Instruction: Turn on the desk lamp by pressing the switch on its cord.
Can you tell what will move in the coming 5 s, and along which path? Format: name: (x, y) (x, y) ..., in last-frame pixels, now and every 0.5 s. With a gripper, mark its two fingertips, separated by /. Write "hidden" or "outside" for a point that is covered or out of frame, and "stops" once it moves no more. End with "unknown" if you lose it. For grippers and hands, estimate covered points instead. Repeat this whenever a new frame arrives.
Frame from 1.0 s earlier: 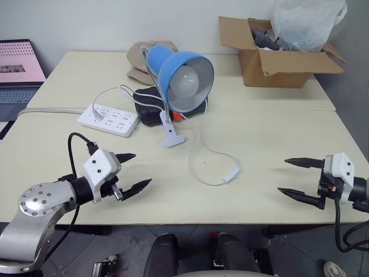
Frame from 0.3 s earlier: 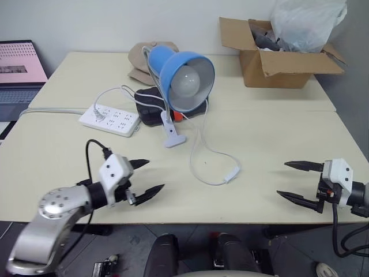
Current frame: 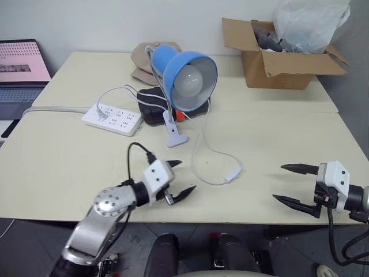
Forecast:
white inline cord switch: (233, 174) (233, 174) (235, 174) (235, 169) (214, 158) (203, 161) (202, 162) (202, 163) (203, 160) (206, 156) (210, 154)
left gripper: (182, 162)/(196, 186) (217, 164)/(231, 188) (225, 165)/(237, 185) (228, 172)/(232, 175) (208, 159)/(212, 165) (196, 160)/(200, 168) (195, 160)/(199, 168) (195, 160)/(199, 168) (196, 159)/(199, 167) (201, 152)/(204, 162) (204, 147)/(208, 160)
right gripper: (281, 167)/(272, 195) (281, 169)/(270, 197) (277, 166)/(266, 193) (272, 163)/(262, 192) (252, 150)/(243, 181) (212, 148)/(208, 177) (202, 149)/(200, 174) (205, 158)/(205, 167) (206, 152)/(206, 165) (227, 152)/(222, 173) (244, 152)/(235, 179)

